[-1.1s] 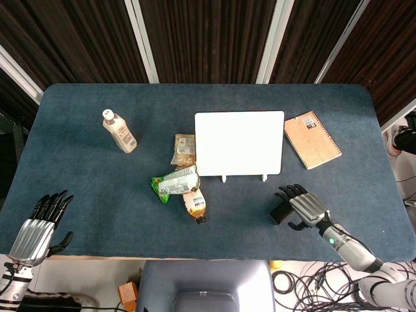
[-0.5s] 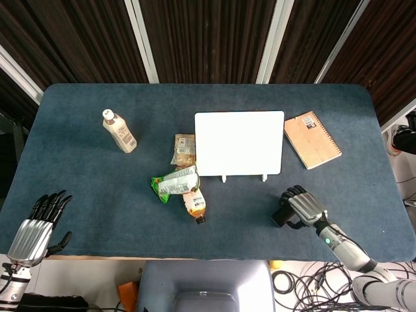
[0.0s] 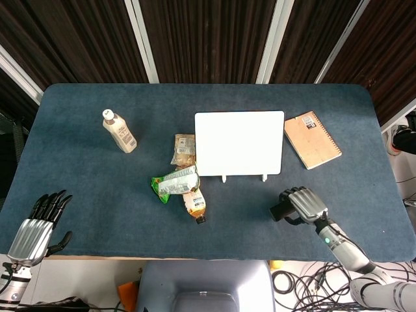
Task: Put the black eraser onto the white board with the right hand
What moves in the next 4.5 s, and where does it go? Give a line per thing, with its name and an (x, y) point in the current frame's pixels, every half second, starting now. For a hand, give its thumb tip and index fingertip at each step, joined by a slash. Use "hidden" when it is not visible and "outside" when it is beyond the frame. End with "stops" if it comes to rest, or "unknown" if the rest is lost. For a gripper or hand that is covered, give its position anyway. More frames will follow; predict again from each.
black eraser: (286, 207) (271, 176) (257, 149) (252, 146) (254, 146) (257, 146) stops
right hand: (285, 218)/(280, 197) (272, 188)/(265, 166) (254, 159)/(249, 140) (251, 156)/(245, 136) (253, 155)/(248, 134) (255, 155)/(249, 127) (258, 155)/(251, 123) (264, 156)/(255, 124) (288, 179)/(282, 144) (326, 218)/(328, 179)

